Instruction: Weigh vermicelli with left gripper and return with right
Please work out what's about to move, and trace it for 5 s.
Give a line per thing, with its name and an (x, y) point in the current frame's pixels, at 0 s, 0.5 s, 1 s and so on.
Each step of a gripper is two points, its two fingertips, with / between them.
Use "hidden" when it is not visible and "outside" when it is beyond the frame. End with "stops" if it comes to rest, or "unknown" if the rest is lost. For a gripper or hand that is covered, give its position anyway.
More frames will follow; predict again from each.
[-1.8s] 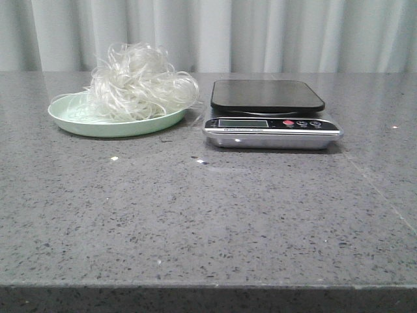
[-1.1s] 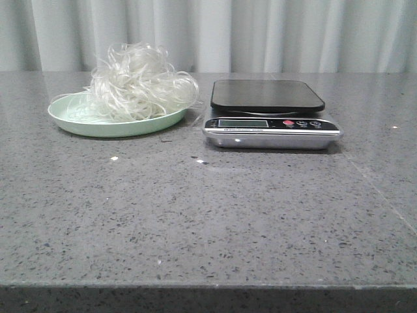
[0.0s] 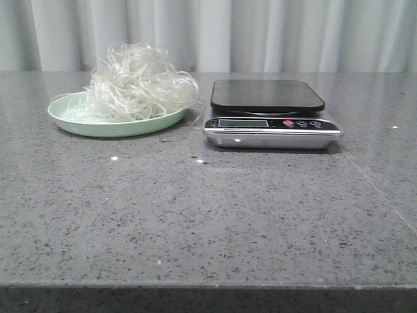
white vermicelli bundle: (139, 86) (139, 86) (139, 86) (139, 86) (139, 88) (140, 89) (140, 81) hidden (261, 3) (258, 48) (258, 64)
left gripper: outside outside outside (82, 21)/(131, 18) (111, 61)/(156, 61) (130, 70)/(155, 69) (131, 54)/(151, 53) outside outside (248, 14)/(266, 11) (255, 29)/(273, 27)

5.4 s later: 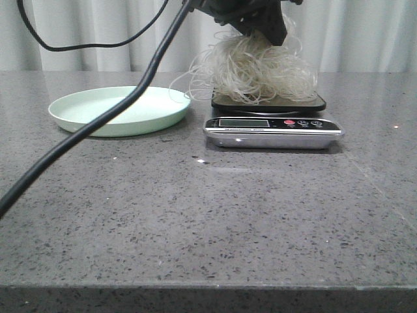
left gripper: (262, 44)/(280, 44) (258, 29)/(292, 28) outside outside outside outside outside outside outside outside outside

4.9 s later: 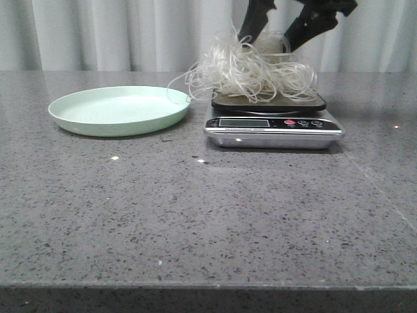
white vermicelli bundle: (257, 69) (255, 70) hidden hidden (123, 80) (122, 84) (121, 86) stops
right gripper: (240, 48)/(283, 52) (251, 55)/(270, 58) outside outside (115, 31)/(136, 31) (113, 41)/(139, 42) (109, 40)/(141, 43) outside outside outside outside

